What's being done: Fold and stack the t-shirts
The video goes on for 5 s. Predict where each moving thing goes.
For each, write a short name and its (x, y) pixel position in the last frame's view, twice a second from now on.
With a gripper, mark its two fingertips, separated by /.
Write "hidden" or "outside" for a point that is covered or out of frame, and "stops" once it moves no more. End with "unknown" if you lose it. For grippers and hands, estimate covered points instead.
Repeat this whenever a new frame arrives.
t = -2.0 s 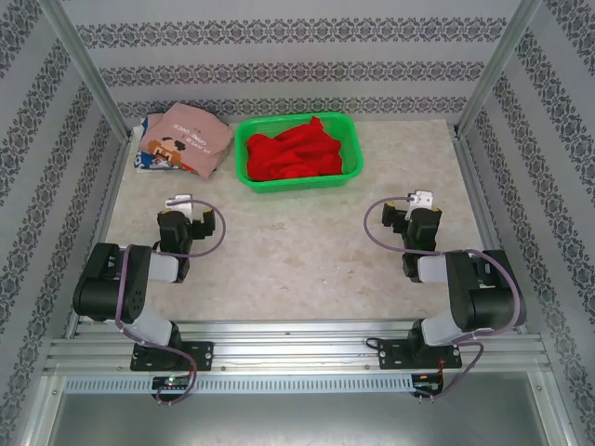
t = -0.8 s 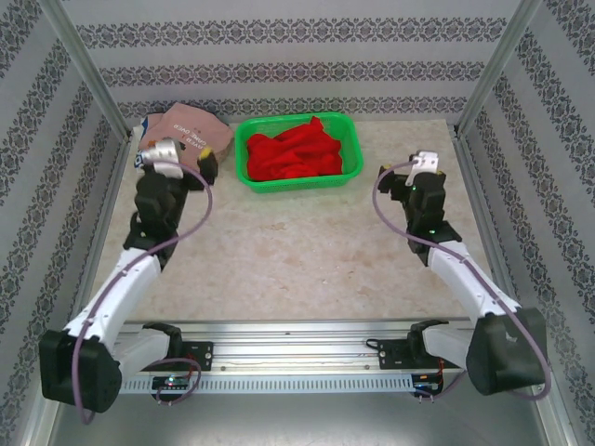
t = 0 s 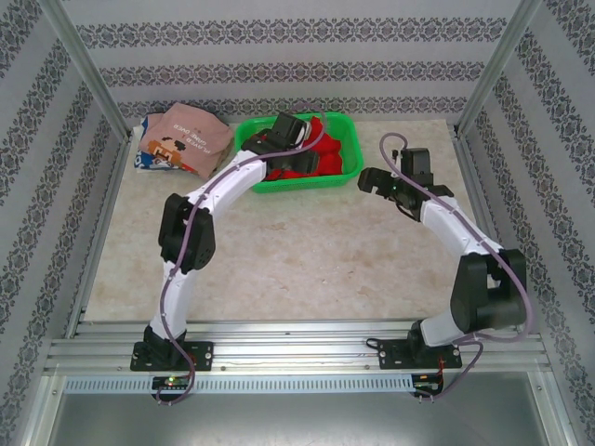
red t-shirt: (294, 154) (294, 154) (293, 154) (274, 153) (214, 157) (238, 176) (261, 194) (268, 202) (271, 206) stops
green plastic basket: (298, 152) (298, 152) (298, 152) (299, 150) (311, 144) (371, 161) (431, 179) (435, 179) (426, 174) (420, 172) (420, 172)
robot's left gripper: (292, 158)/(311, 162) (285, 156)/(303, 160) (292, 159)/(293, 159) (267, 110)/(268, 111) (181, 81)/(182, 81) (230, 126)/(231, 126) (252, 134)/(253, 135) (254, 144)/(255, 144) (230, 126)/(265, 131) (211, 244)/(226, 245) (227, 254)/(236, 255)
robot's right gripper: (365, 179)/(393, 188) (357, 167)/(382, 177) (351, 159)/(372, 169) (351, 155)/(361, 161) (354, 161)/(356, 163) (413, 197)/(414, 201) (442, 227)/(442, 231) (440, 219)/(440, 224) (402, 185)/(421, 210) (313, 246)/(341, 248) (305, 243)/(332, 243)

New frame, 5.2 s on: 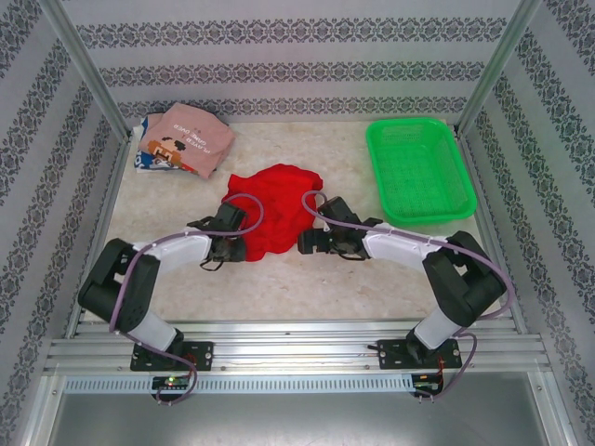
robot's left gripper: (232, 253)/(240, 253) (237, 234)/(238, 234) (231, 210)/(232, 210) (225, 195)/(226, 195) (222, 187)/(222, 187) (222, 185)/(223, 185) (222, 188)/(223, 188) (214, 186)/(215, 186) (228, 183)/(229, 183) (234, 186)/(235, 186) (238, 193)/(238, 193)
robot's right gripper: (304, 244)/(331, 243) (308, 244)/(326, 244) (311, 242)/(326, 243) (312, 240)/(324, 242) (288, 228)/(301, 230) (284, 235)/(298, 237) (292, 245)/(292, 245) (306, 242)/(307, 242) (327, 244)/(330, 245) (324, 238)/(336, 239) (327, 257)/(338, 257)

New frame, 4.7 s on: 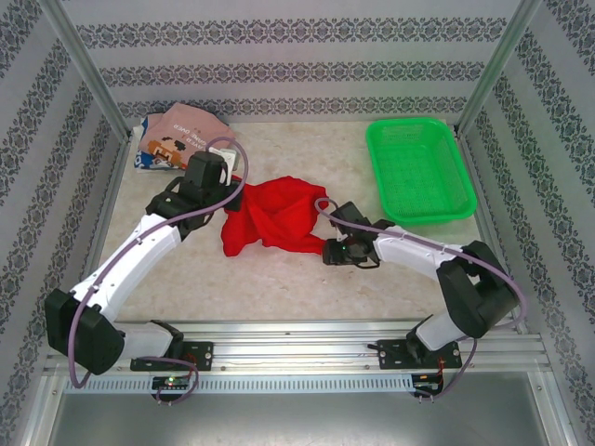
red t-shirt: (273, 214) (273, 216) (279, 220) (282, 222) (283, 222) (283, 222) (285, 222) (298, 224) (310, 226) (315, 227) (315, 227)
robot's left gripper: (237, 186)/(238, 186) (240, 197)/(241, 197) (258, 217)/(259, 218) (257, 219)/(275, 223) (263, 211)/(277, 212) (274, 206)/(287, 207) (286, 209)/(287, 209) (236, 171)/(237, 171) (256, 204)/(257, 204) (305, 242)/(305, 242) (303, 223)/(319, 228)
robot's right gripper: (328, 257)/(339, 257) (323, 257)/(333, 256) (337, 251)/(337, 251) (345, 250)/(346, 250) (346, 251)/(346, 251) (347, 254)/(347, 254) (347, 254)/(347, 254) (364, 233)/(364, 233) (390, 234)/(390, 235) (389, 242)/(389, 242) (391, 243)/(391, 243)

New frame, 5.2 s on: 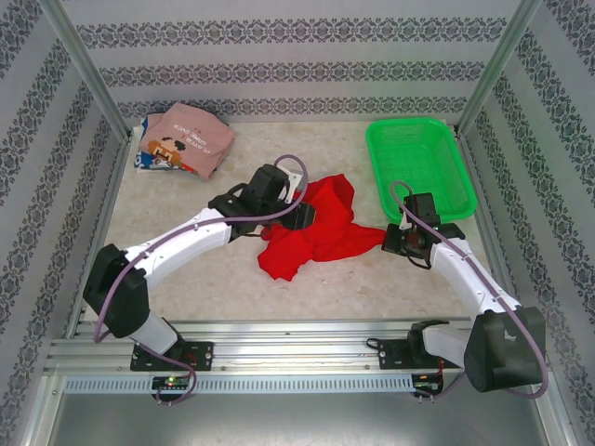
red t-shirt: (315, 227) (315, 227) (315, 227) (315, 227) (315, 227) (315, 227) (315, 227) (315, 227) (317, 226) (324, 222) (305, 190)
robot's left gripper: (298, 210)/(312, 215) (295, 230)/(307, 236) (291, 230)/(303, 235) (292, 230)/(302, 235) (297, 233)/(298, 234) (294, 223)/(302, 227) (292, 230)/(303, 236) (288, 229)/(302, 237) (296, 234)/(298, 234) (284, 195)/(284, 196) (197, 120)/(198, 120)
robot's right gripper: (391, 243)/(391, 243) (390, 243)/(391, 244) (390, 245)/(390, 245) (390, 245)/(390, 245) (390, 244)/(390, 244) (389, 242)/(389, 242) (389, 241)/(389, 241) (389, 240)/(389, 240) (389, 240)/(389, 240) (393, 227)/(393, 227) (418, 156)/(418, 156)

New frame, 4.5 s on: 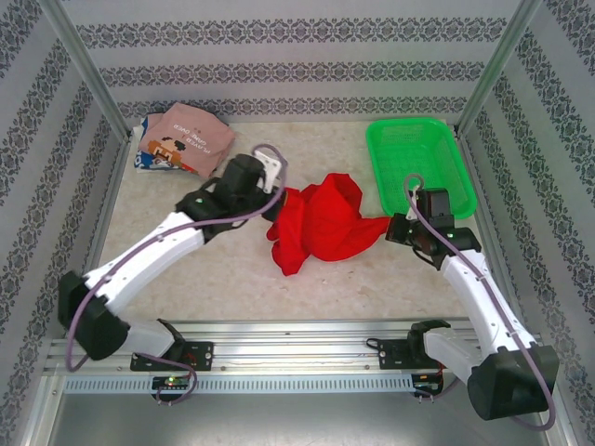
red t-shirt: (324, 222) (305, 190) (291, 161) (293, 149) (286, 157) (273, 182) (258, 189) (264, 203) (297, 226) (299, 242) (300, 245)
robot's left gripper: (283, 194)/(284, 195) (196, 119)/(197, 119) (141, 72)/(142, 72) (129, 64)/(130, 64) (101, 61)/(102, 61) (72, 54)/(73, 54) (34, 55)/(36, 55) (100, 62)/(102, 62) (180, 120)/(181, 121) (229, 159)/(230, 159) (236, 199)/(237, 199)
robot's right gripper: (393, 226)/(393, 227) (418, 155)/(419, 155) (440, 109)/(440, 109) (446, 93)/(446, 93) (456, 105)/(456, 105) (455, 135)/(455, 135) (456, 146)/(456, 146) (448, 151)/(448, 151) (424, 175)/(424, 175) (410, 197)/(411, 197) (407, 198)/(407, 198)

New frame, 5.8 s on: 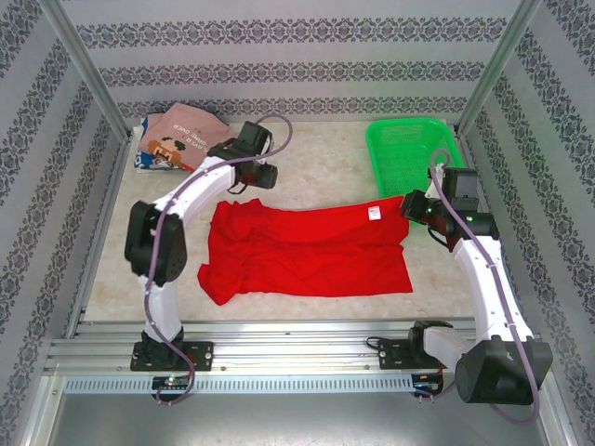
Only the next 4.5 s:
red t-shirt: (301, 250) (301, 250) (301, 250) (301, 250) (301, 249) (300, 223) (284, 180) (232, 181) (253, 212) (273, 205)
robot's left gripper: (255, 176)/(270, 179) (253, 191)/(267, 196) (254, 202)/(265, 207) (257, 206)/(258, 206) (255, 186)/(255, 186) (213, 133)/(214, 133) (128, 72)/(129, 72) (4, 47)/(6, 47) outside (184, 34)/(185, 34)
robot's right gripper: (406, 202)/(406, 203) (405, 206)/(405, 206) (406, 206)/(406, 206) (406, 206)/(406, 206) (406, 206)/(406, 206) (409, 177)/(410, 177) (434, 103)/(434, 103) (456, 114)/(456, 114) (460, 112)/(461, 112) (400, 118)/(400, 118)

